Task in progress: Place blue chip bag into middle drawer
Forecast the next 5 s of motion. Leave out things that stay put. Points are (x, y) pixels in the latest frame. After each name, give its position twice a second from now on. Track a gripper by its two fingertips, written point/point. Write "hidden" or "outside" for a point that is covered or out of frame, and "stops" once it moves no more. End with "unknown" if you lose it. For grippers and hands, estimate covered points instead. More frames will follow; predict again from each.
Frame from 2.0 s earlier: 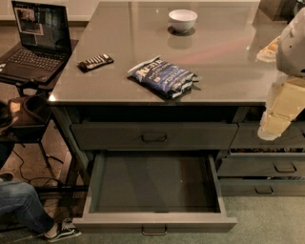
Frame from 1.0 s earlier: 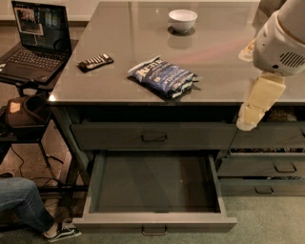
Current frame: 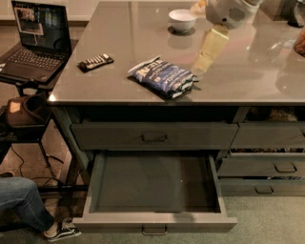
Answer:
blue chip bag: (163, 77) (163, 77) (163, 77) (163, 77) (162, 76) (160, 75) (158, 69) (160, 65) (175, 66) (186, 70) (193, 81)
robot gripper: (196, 75)/(191, 11) (189, 70)/(183, 11) (184, 77)/(180, 24) (180, 89)/(181, 44) (177, 94)/(178, 55) (175, 95)/(174, 61) (172, 91)/(172, 67) (172, 85)/(171, 73) (183, 81)/(183, 74) (199, 91)/(199, 81) (206, 104)/(206, 93)

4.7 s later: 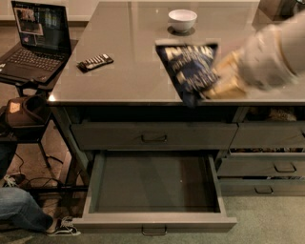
blue chip bag: (190, 71) (194, 86) (198, 102) (190, 121) (184, 135) (174, 161) (170, 169) (171, 169) (176, 172) (173, 176) (172, 179)
robot gripper: (204, 94)/(204, 83) (206, 109)/(207, 98) (209, 124)/(210, 114) (199, 141)/(201, 131) (192, 154)/(193, 145) (179, 177)/(180, 170) (175, 185)/(176, 178) (175, 184)/(176, 177) (178, 189)/(180, 182) (175, 192)/(177, 185) (173, 195)/(175, 188)

